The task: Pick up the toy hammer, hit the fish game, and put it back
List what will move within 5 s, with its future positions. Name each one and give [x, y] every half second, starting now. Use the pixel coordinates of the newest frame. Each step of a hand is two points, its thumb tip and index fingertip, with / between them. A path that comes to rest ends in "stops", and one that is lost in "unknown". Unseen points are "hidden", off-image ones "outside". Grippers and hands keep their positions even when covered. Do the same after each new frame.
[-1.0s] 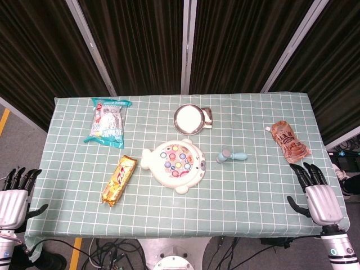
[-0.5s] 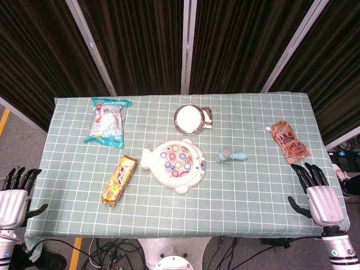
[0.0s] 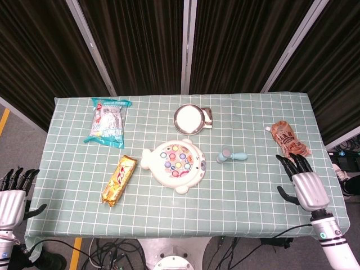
light blue toy hammer: [231, 156] [231, 156] [231, 156] [231, 156] [231, 156] [229, 155] [228, 152] [206, 162] [197, 161] [193, 152] [186, 150]
left robot hand: [46, 205]/[39, 170] [48, 205]/[42, 170] [46, 206]/[39, 172] [45, 207]/[38, 172] [44, 207]/[37, 173] [43, 208]/[36, 173] [43, 208]/[35, 173] [43, 208]/[36, 173] [42, 209]/[34, 174] stops
right robot hand: [278, 187]/[276, 155] [246, 168]/[238, 147] [232, 160]/[226, 146] [230, 159]/[227, 148] [229, 159]/[227, 148] [228, 157]/[227, 147] [227, 155]/[224, 145] [205, 163]/[199, 154] [197, 165]/[191, 155] [192, 156]/[186, 146] [185, 153]/[178, 144]

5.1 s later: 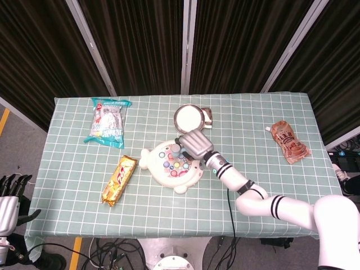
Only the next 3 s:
light blue toy hammer: [184, 150] [183, 149] [216, 147] [226, 151] [227, 154] stops
left robot hand: [40, 210]/[32, 175] [39, 211]/[30, 177] [42, 210]/[33, 175] [43, 209]/[35, 174] [44, 208]/[36, 174] [45, 206]/[38, 172] [49, 204]/[42, 170]
right robot hand: [184, 153]/[177, 143] [182, 152]/[175, 142] [215, 150]/[211, 140] [225, 154]/[221, 144] [228, 156]/[221, 147] [240, 160]/[232, 143] [274, 174]/[274, 143]

